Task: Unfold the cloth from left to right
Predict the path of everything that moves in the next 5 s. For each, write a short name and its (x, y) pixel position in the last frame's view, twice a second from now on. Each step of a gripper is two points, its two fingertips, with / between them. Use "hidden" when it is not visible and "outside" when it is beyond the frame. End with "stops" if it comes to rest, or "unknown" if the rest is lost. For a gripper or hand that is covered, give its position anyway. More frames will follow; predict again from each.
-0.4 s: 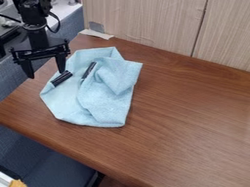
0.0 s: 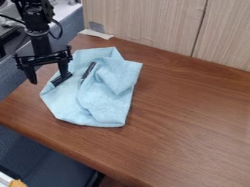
light blue cloth with black tabs: (93, 88) (93, 88) (93, 88) (93, 87) (93, 86) (92, 86) (92, 86) (93, 86) (95, 87) (100, 89) (104, 91)
black robot gripper: (36, 84)/(64, 78) (50, 81)/(77, 77) (65, 78)/(91, 75) (68, 77)/(92, 75) (76, 79)/(92, 78) (81, 80)/(90, 79) (84, 75)/(91, 74) (96, 64)/(104, 63) (127, 68)/(135, 67) (143, 77)/(151, 76) (159, 86)/(167, 85)

